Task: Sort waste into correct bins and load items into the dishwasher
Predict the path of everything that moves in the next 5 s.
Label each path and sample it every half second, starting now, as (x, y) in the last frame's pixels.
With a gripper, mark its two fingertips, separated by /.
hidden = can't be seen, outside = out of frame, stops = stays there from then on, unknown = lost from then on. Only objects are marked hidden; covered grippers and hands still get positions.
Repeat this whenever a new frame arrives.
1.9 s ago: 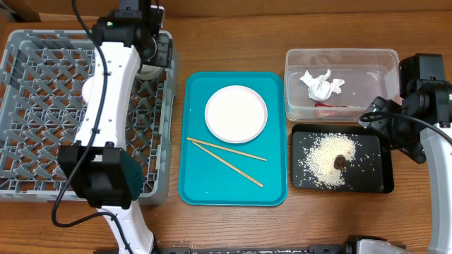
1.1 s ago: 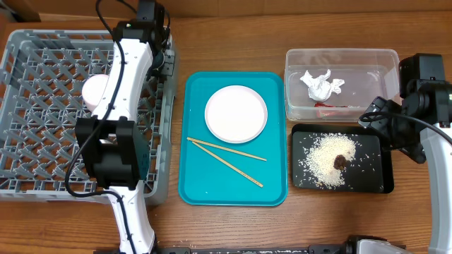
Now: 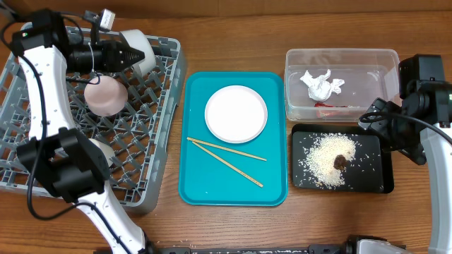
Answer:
grey-white bowl: (138, 52) (133, 71) (128, 87) (126, 97) (126, 97) (126, 97) (126, 97) hidden hidden (125, 94) hidden
robot's left gripper: (144, 55)/(144, 55) (133, 71)/(133, 71) (103, 96)/(108, 85) (106, 85)/(124, 77) (144, 96)/(178, 98) (145, 105)/(171, 106) (154, 119)/(167, 119) (165, 115)/(166, 115) (161, 105)/(172, 105) (150, 101)/(169, 100) (136, 132)/(156, 129)
robot's right gripper: (369, 127)/(408, 151) (369, 127)/(408, 151) (369, 127)/(407, 151) (369, 128)/(408, 151) (369, 127)/(408, 151) (369, 128)/(408, 151) (369, 128)/(408, 151) (369, 128)/(408, 152) (369, 128)/(408, 152) (368, 129)/(408, 152) (348, 128)/(369, 136)

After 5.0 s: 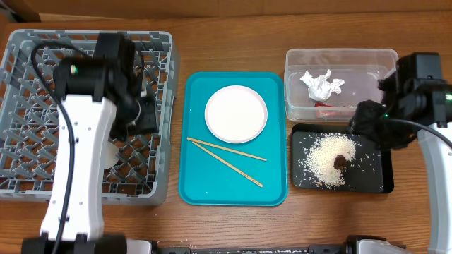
wooden chopstick: (227, 164) (227, 164) (227, 164) (227, 164) (227, 164) (227, 164) (227, 164) (227, 164) (227, 164) (225, 169) (220, 176)
robot's left gripper: (136, 132)/(156, 129) (157, 160)/(157, 160) (164, 164)/(164, 164) (164, 164)/(164, 164) (164, 164)/(164, 164) (164, 164)/(164, 164) (175, 161)/(180, 159) (193, 162)/(224, 151) (200, 175)/(223, 154) (207, 170)/(216, 161) (211, 171)/(213, 169)
robot's right gripper: (348, 128)/(369, 136) (288, 130)/(288, 130) (264, 142)/(264, 142) (265, 152)/(265, 152) (259, 172)/(259, 172) (239, 191)/(239, 191) (251, 172)/(260, 171) (288, 141)/(308, 145) (336, 131)/(353, 142) stops

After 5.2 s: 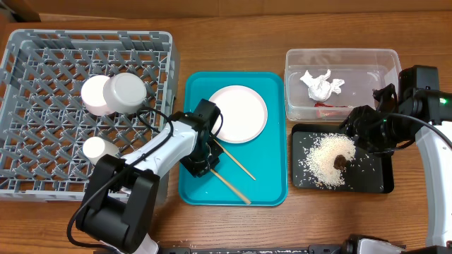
white plate: (236, 114) (236, 114) (236, 114) (236, 114) (236, 114) (236, 114) (236, 114) (236, 114) (241, 111) (245, 109) (245, 109)
wooden chopstick: (218, 176) (186, 126) (167, 123) (148, 121) (150, 128) hidden (150, 129) (150, 129) (150, 129) hidden hidden
wooden chopstick: (226, 152) (226, 152) (226, 152) (226, 152) (226, 152) (226, 152) (226, 152) (226, 152) (224, 153) (202, 128) (176, 108)
robot's left gripper: (209, 170)/(211, 168) (184, 116)/(185, 116) (136, 99)/(136, 99) (149, 106)/(149, 106) (151, 111)/(165, 111) (201, 129)/(217, 123) (221, 155)/(240, 145) (224, 162)/(240, 152) (232, 160)/(233, 160) (206, 140)/(206, 140) (162, 110)/(162, 110)

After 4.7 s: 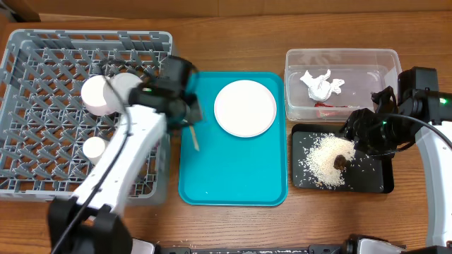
white plate: (245, 109) (245, 109) (245, 109) (245, 109) (244, 109) (225, 91) (180, 64) (165, 73) (161, 77) stops
wooden chopstick: (189, 111) (168, 105) hidden hidden (153, 118) stops
robot's left gripper: (186, 115)/(186, 115) (159, 114)/(159, 114) (149, 110)/(165, 113) (219, 96)/(237, 107) (238, 132)/(248, 143) (244, 117)/(244, 117) (198, 57)/(198, 57) (177, 66)/(177, 66) (155, 76)/(174, 67) (125, 97)/(164, 92) (118, 135)/(157, 129)
robot's right gripper: (336, 136)/(354, 146) (336, 136)/(354, 146) (336, 136)/(354, 146) (336, 136)/(354, 146) (336, 136)/(354, 146) (336, 136)/(354, 146) (336, 136)/(354, 147) (336, 136)/(354, 147) (334, 127)/(357, 140) (308, 102)/(340, 104) (322, 118)/(360, 121)

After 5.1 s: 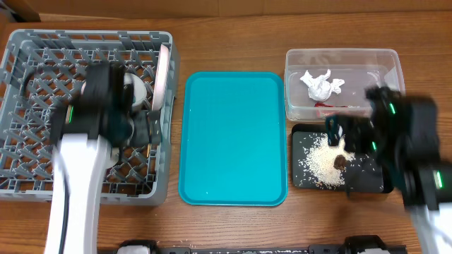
robot's left gripper: (115, 138)/(156, 131) (104, 171)/(147, 163) (107, 187)/(150, 179) (108, 187)/(150, 179) (108, 187)/(150, 179) (108, 187)/(150, 179) (107, 187)/(149, 179) (123, 157)/(161, 154) (132, 149)/(168, 149) stops
robot's right gripper: (328, 122)/(366, 125) (340, 158)/(381, 161) (341, 158)/(383, 162) (346, 142)/(388, 141) (328, 143)/(364, 141) stops

